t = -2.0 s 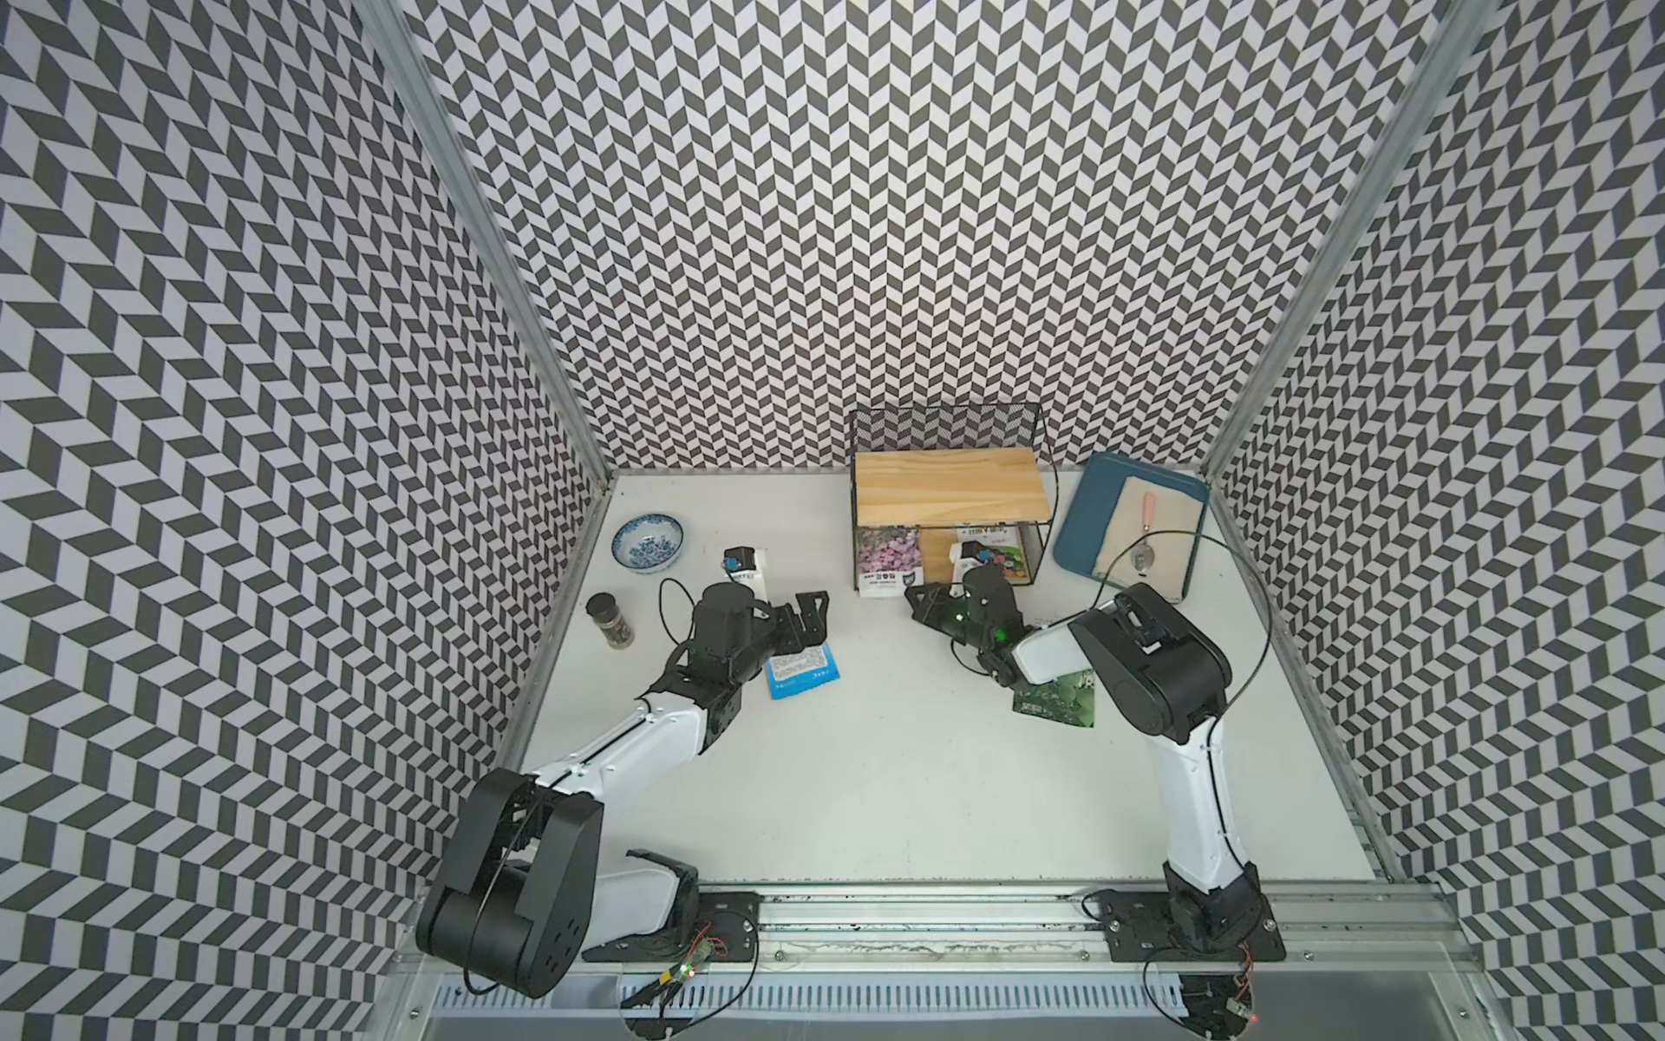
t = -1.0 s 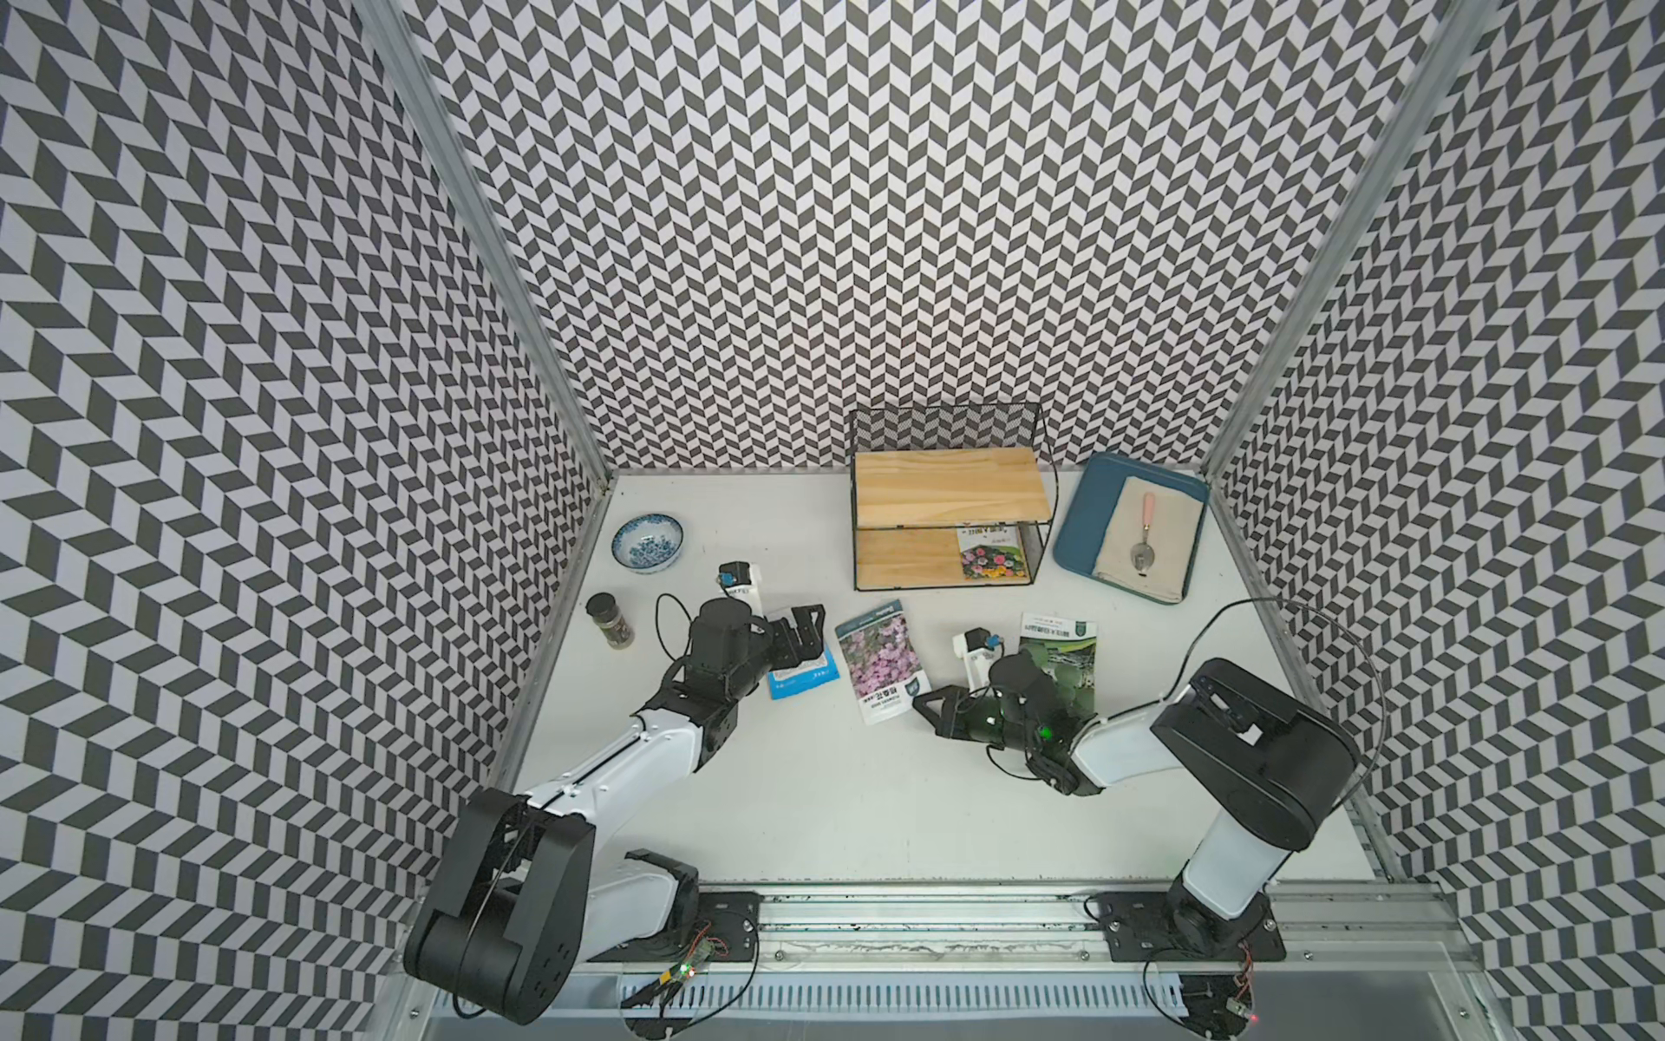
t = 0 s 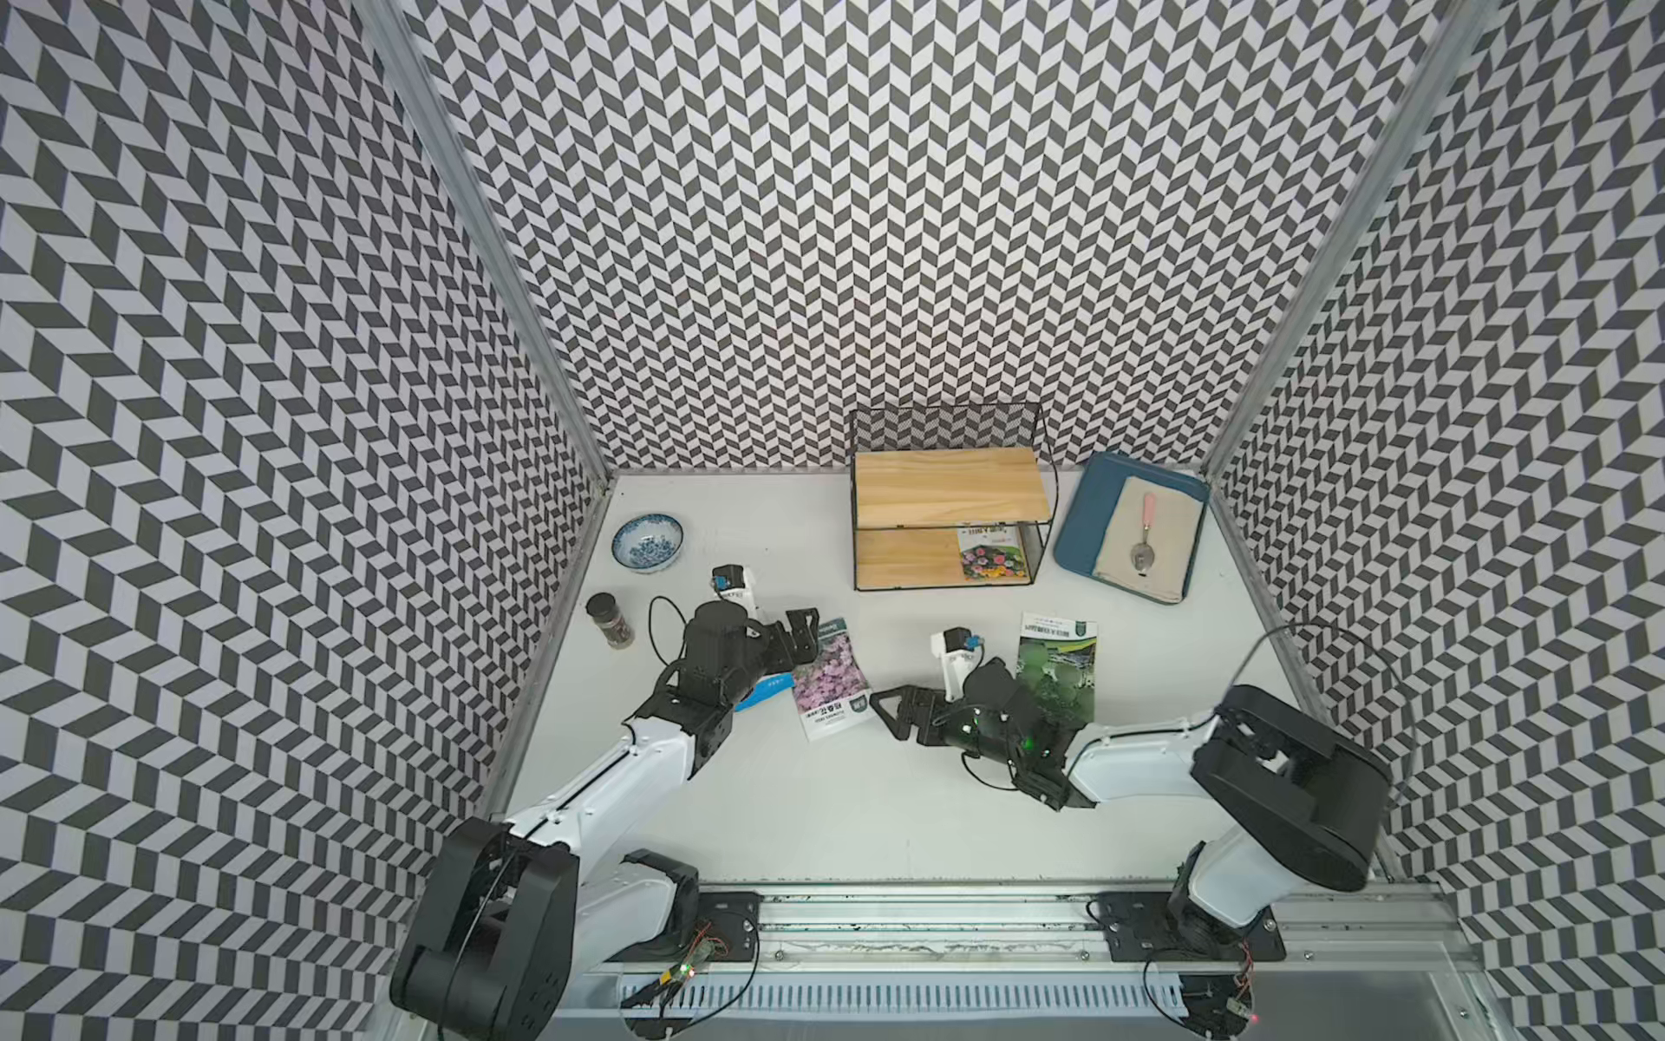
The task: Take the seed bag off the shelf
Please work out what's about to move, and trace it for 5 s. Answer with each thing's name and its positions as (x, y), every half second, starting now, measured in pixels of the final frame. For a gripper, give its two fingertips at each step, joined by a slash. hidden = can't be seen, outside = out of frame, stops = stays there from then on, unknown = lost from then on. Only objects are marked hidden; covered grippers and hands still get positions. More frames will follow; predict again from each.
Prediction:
robot's right gripper: (873, 697)/(910, 700) (975, 591)/(1012, 612) (966, 572)/(996, 597) (976, 566)/(999, 594) stops

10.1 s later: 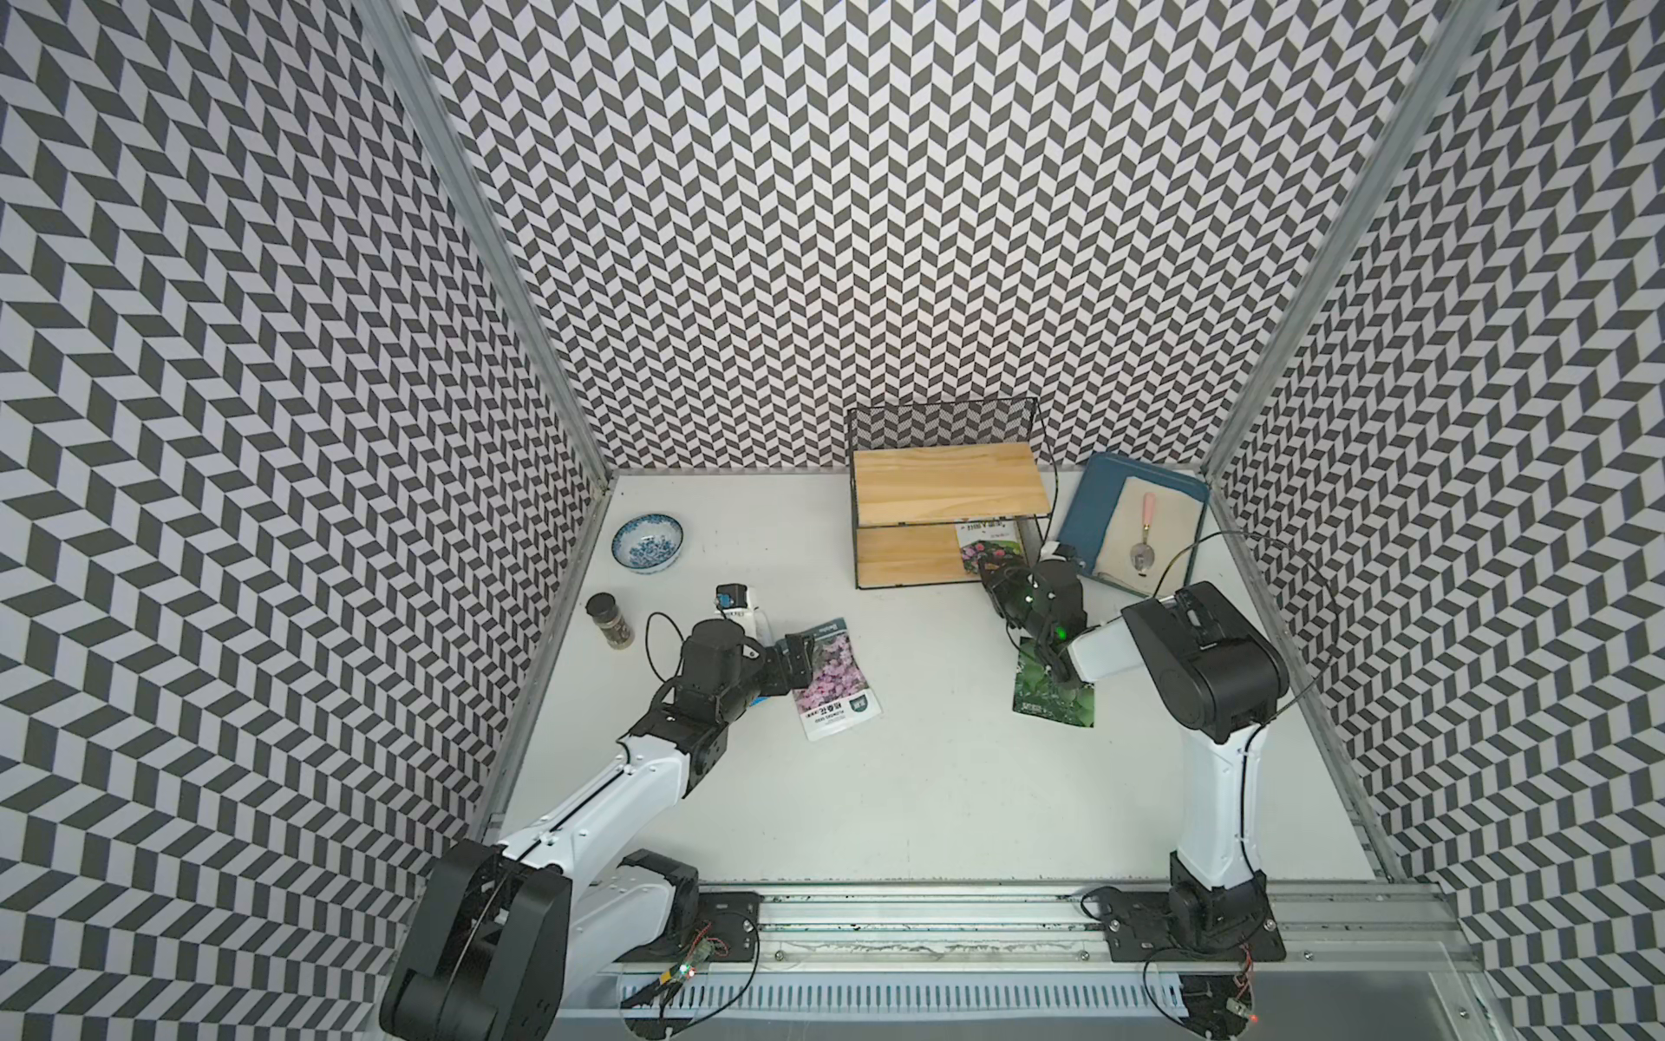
wooden shelf with black wire frame: (947, 494) (947, 494) (939, 489) (933, 486) (927, 483) (924, 482) stops
robot's left gripper: (753, 644)/(812, 638) (753, 644)/(811, 638) (753, 644)/(811, 638) (753, 644)/(812, 638) (786, 637)/(844, 639) (838, 613)/(897, 621) (835, 615)/(894, 623) (829, 621)/(889, 629) (827, 618)/(887, 625) (820, 626)/(881, 634) (798, 626)/(860, 634)
robot's right gripper: (981, 558)/(988, 572) (981, 554)/(989, 569) (980, 542)/(1001, 561) (961, 555)/(991, 562) (999, 572)/(1029, 581) (1002, 511)/(1039, 517) (985, 517)/(1016, 520) (971, 537)/(1002, 538) (1014, 557)/(1050, 562) (952, 624)/(986, 618) (927, 582)/(964, 578)

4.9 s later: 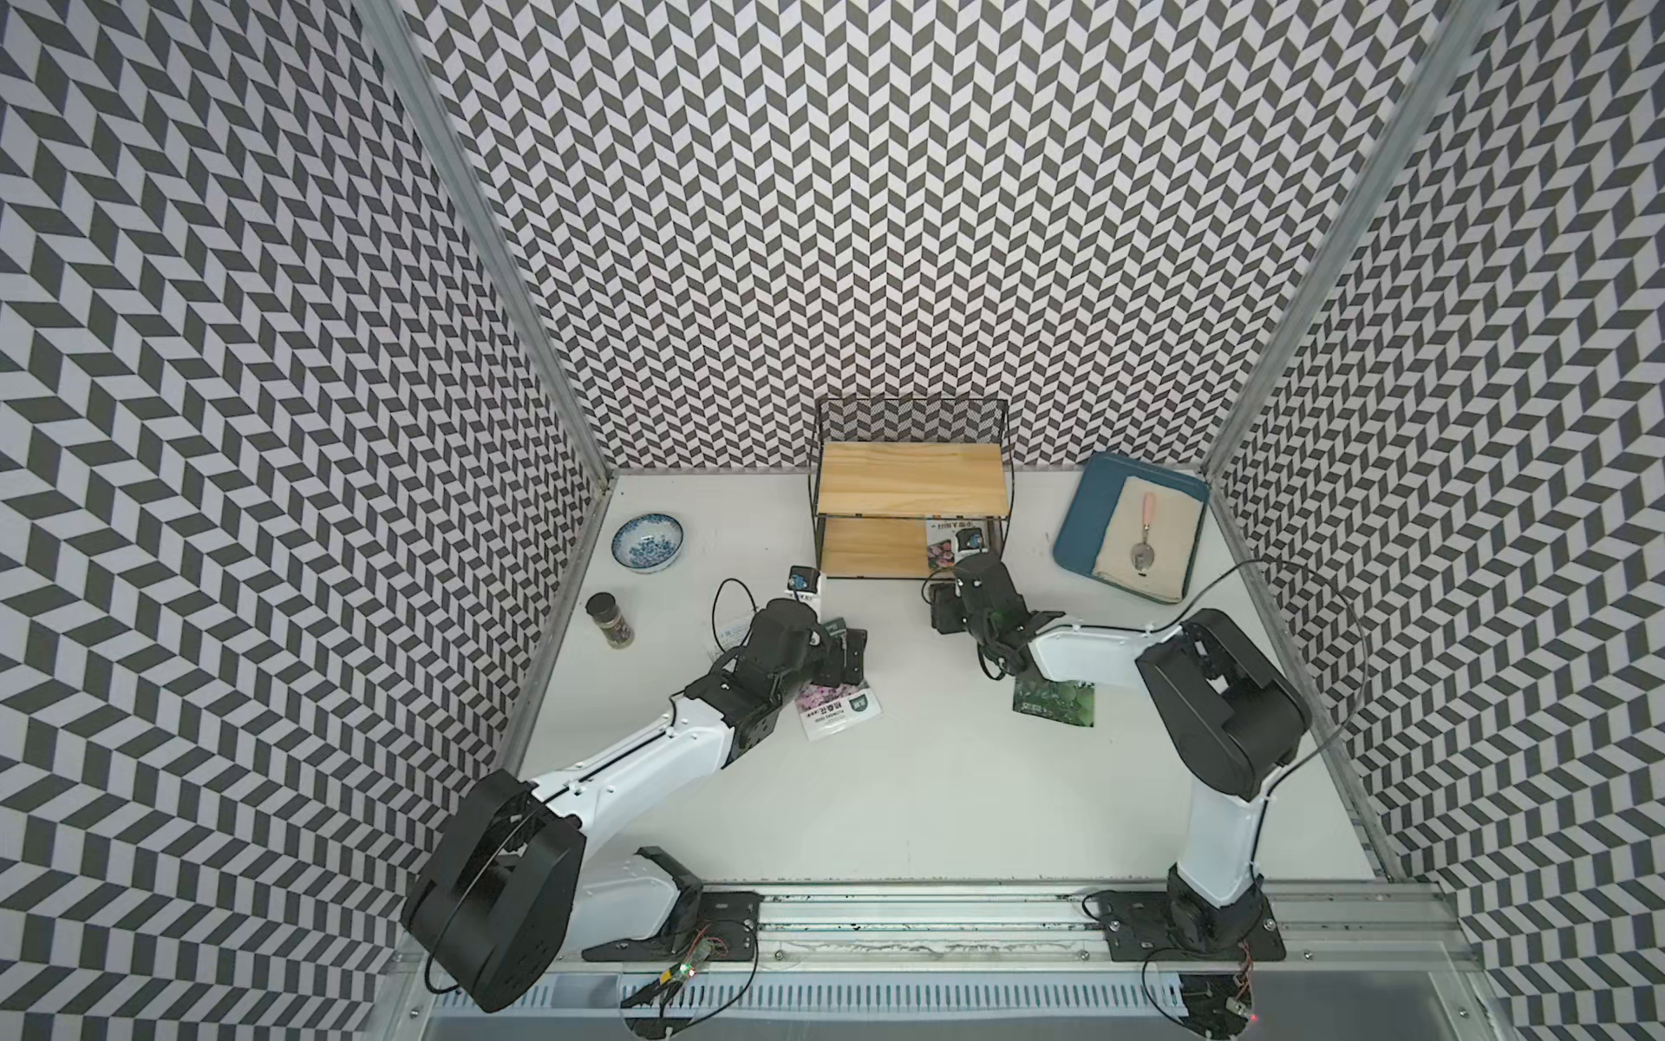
robot's right gripper: (931, 590)/(967, 586) (922, 563)/(958, 562) (923, 581)/(956, 584) (941, 588)/(963, 605) (961, 565)/(969, 587) stops

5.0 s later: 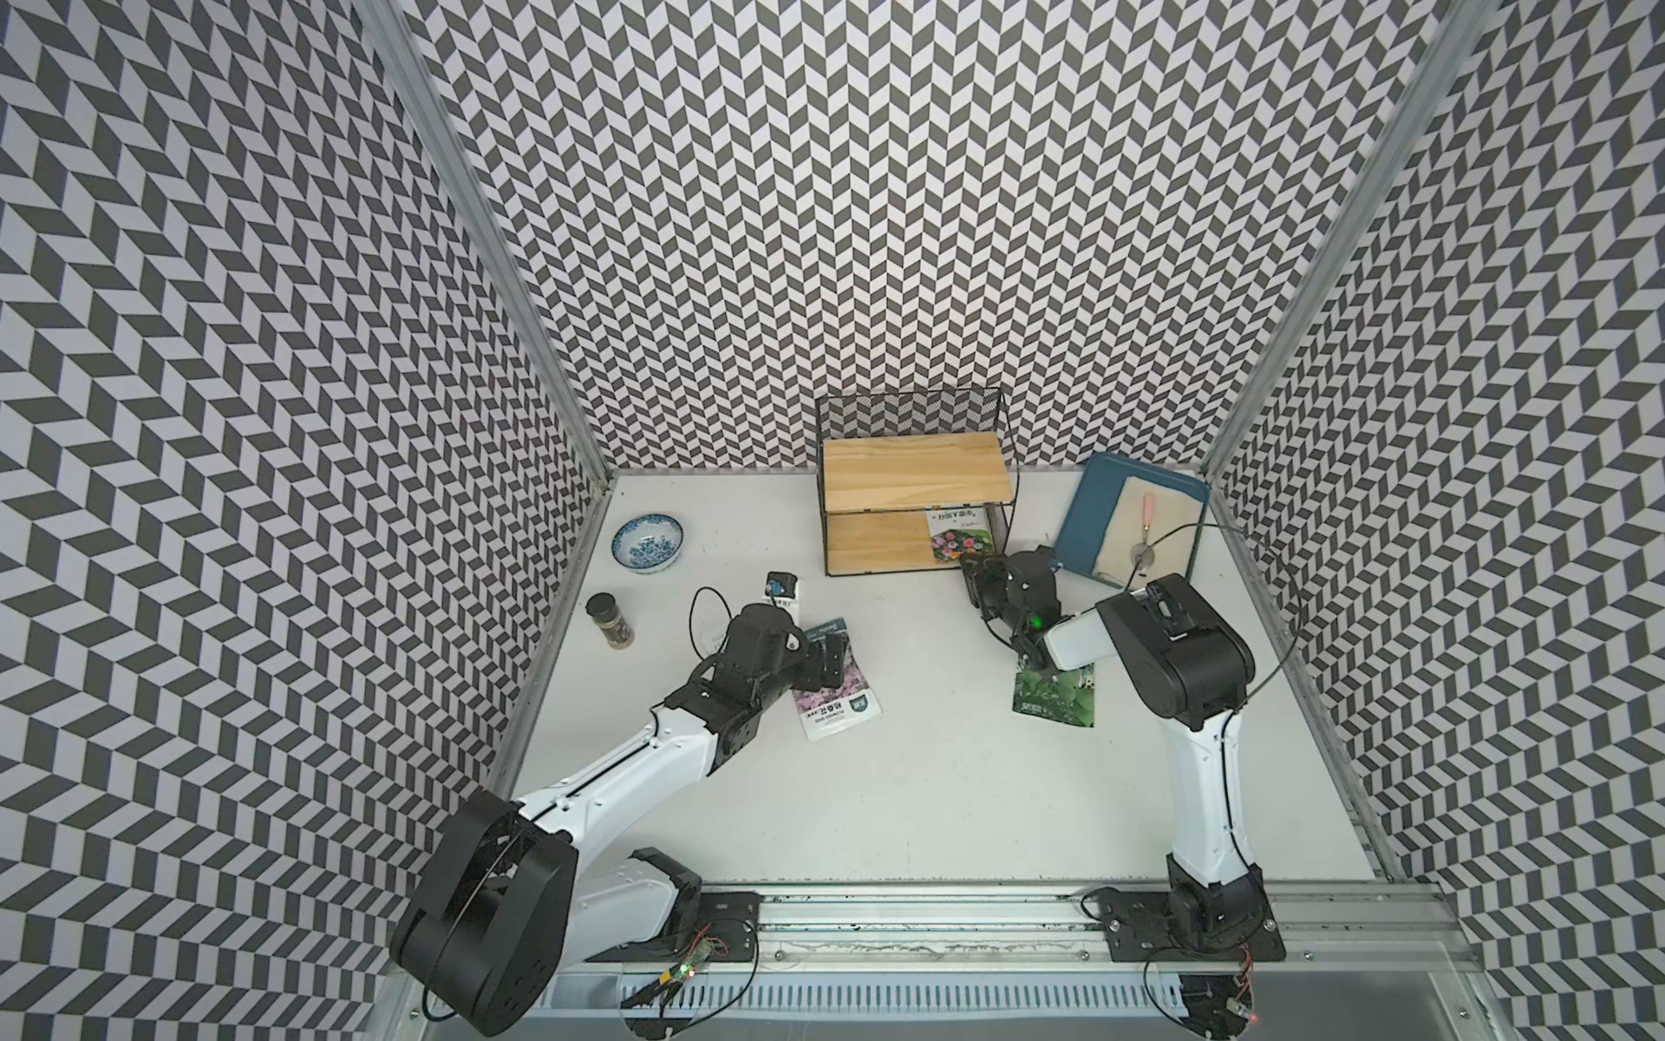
robot's right gripper: (963, 554)/(965, 565) (960, 549)/(963, 560) (958, 549)/(961, 559) (955, 545)/(958, 557) (952, 539)/(956, 555) (951, 534)/(953, 544) (954, 524)/(956, 537) (952, 520)/(954, 533) (949, 518)/(952, 535) (949, 526)/(950, 528) (951, 558)/(951, 560)

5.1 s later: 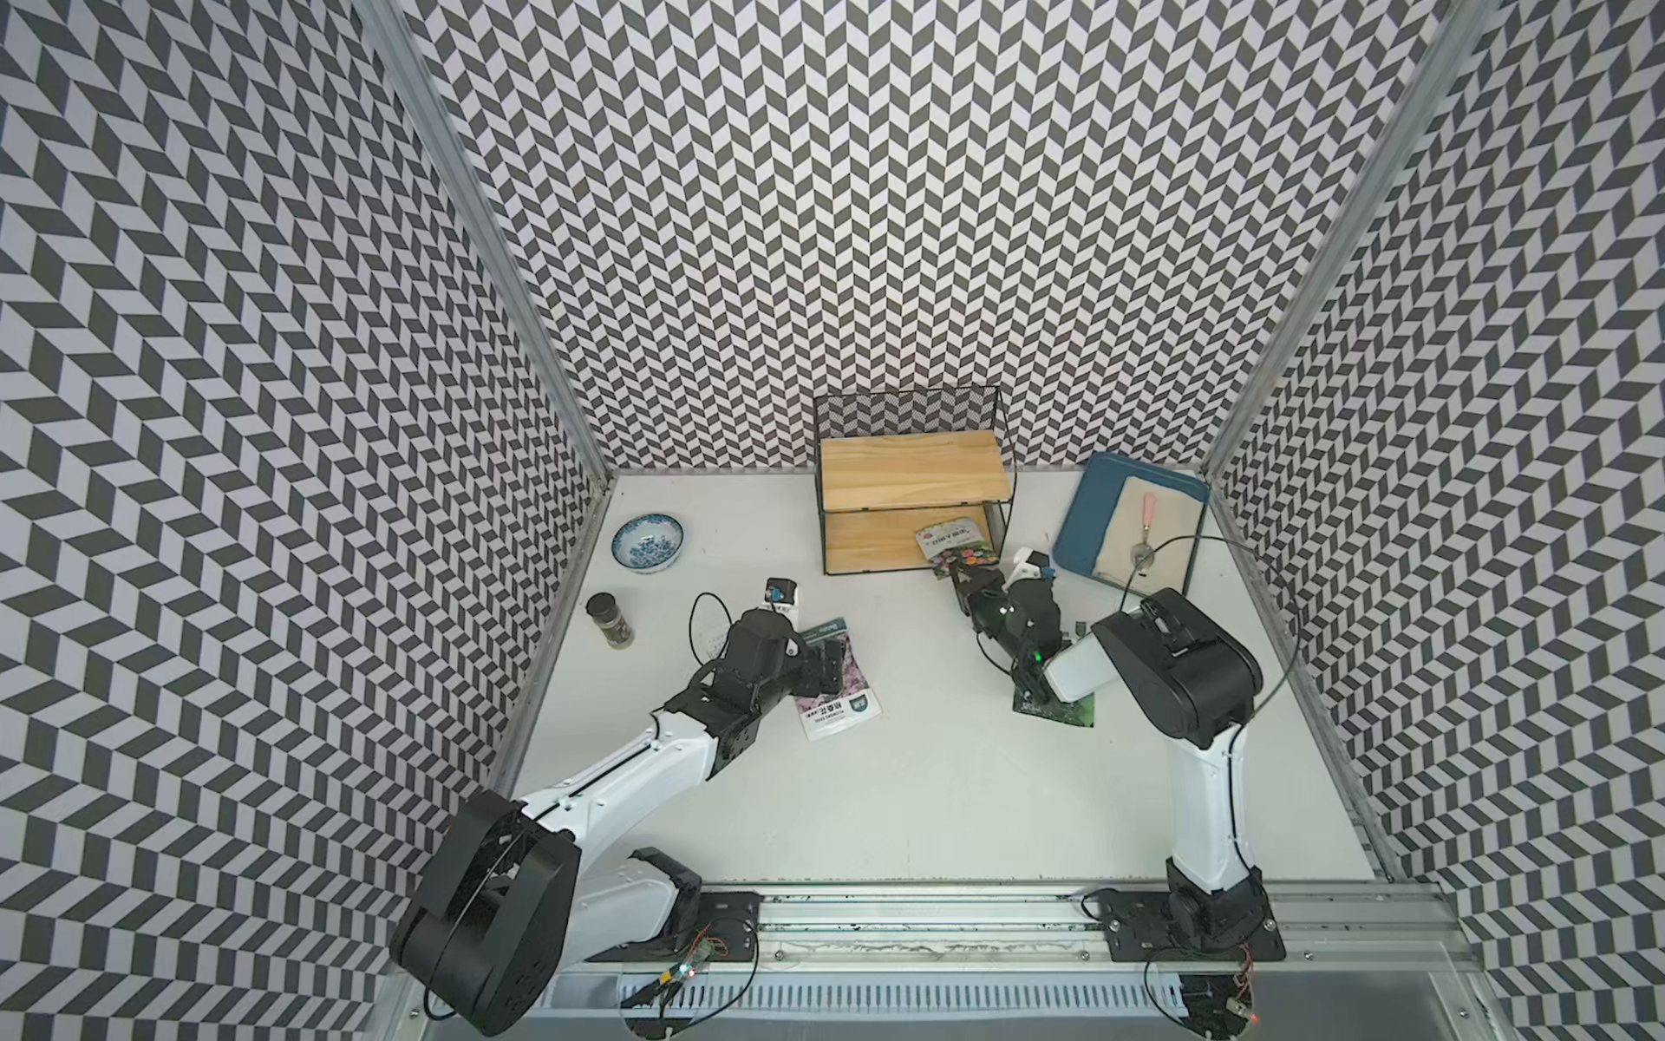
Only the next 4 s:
multicoloured flower seed bag: (960, 552) (958, 630) (952, 679) stops
robot's left gripper: (782, 639)/(843, 645) (807, 631)/(864, 641) (846, 664)/(899, 678) (833, 651)/(888, 664) (712, 594)/(775, 587) (652, 634)/(719, 624) (667, 606)/(730, 604) (676, 593)/(740, 595) (677, 594)/(740, 596)
robot's right gripper: (952, 564)/(953, 565) (959, 651)/(960, 653) (958, 706)/(968, 719) (972, 689)/(999, 716) (1123, 578)/(1170, 610) (1145, 605)/(1207, 623) (1131, 605)/(1194, 618) (1081, 604)/(1147, 600) (1087, 600)/(1154, 596)

